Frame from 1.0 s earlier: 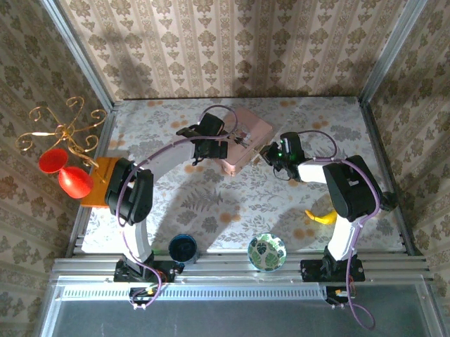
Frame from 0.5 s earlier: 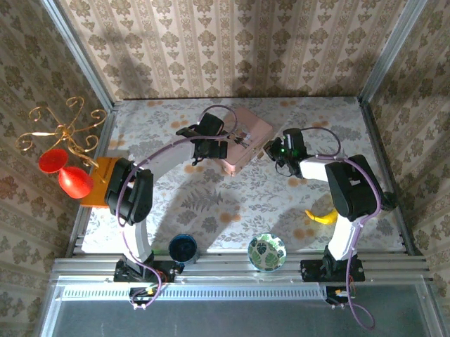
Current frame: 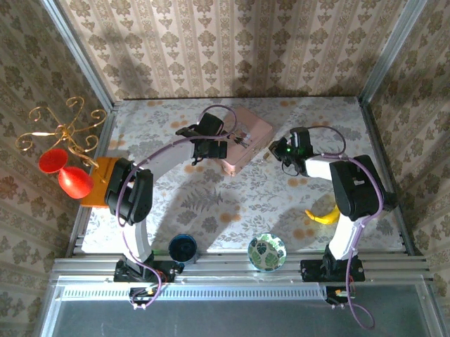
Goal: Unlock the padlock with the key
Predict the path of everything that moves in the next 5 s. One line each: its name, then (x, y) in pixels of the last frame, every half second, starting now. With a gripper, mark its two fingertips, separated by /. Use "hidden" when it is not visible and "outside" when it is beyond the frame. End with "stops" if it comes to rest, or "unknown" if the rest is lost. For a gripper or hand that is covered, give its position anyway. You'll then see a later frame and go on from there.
brass padlock: (267, 154) (272, 158) (275, 164) (277, 171) (281, 175) (283, 176) stops
robot's left gripper: (195, 150)/(219, 151) (193, 151)/(217, 152) (192, 152)/(216, 154) (195, 150)/(220, 155) (206, 145)/(230, 154) (218, 151)/(238, 165) (206, 156)/(226, 169) (187, 152)/(210, 160) (190, 154)/(212, 147) (204, 153)/(224, 145) (205, 148)/(222, 141)
robot's right gripper: (271, 147)/(271, 147) (279, 149)/(279, 150) (276, 161)/(276, 161) (279, 166)/(280, 166) (286, 172)/(287, 172) (287, 167)/(295, 173) (293, 162)/(302, 168) (292, 157)/(306, 164) (267, 123)/(283, 126) (256, 120)/(267, 122) (260, 133)/(268, 134)

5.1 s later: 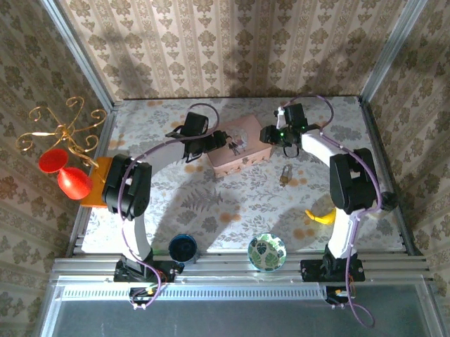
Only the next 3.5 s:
robot's left gripper: (205, 148)/(223, 141) (206, 144)/(227, 138) (165, 140)/(189, 134) (125, 169)/(152, 165) (124, 166)/(150, 164) (140, 164)/(164, 165) (138, 156)/(162, 157) (139, 157)/(163, 158)
robot's right gripper: (261, 137)/(269, 139) (263, 150)/(276, 153) (294, 149)/(319, 154) (311, 167)/(338, 169) (309, 159)/(335, 161) (305, 158)/(329, 160) (298, 156)/(322, 155) (303, 154)/(328, 156)

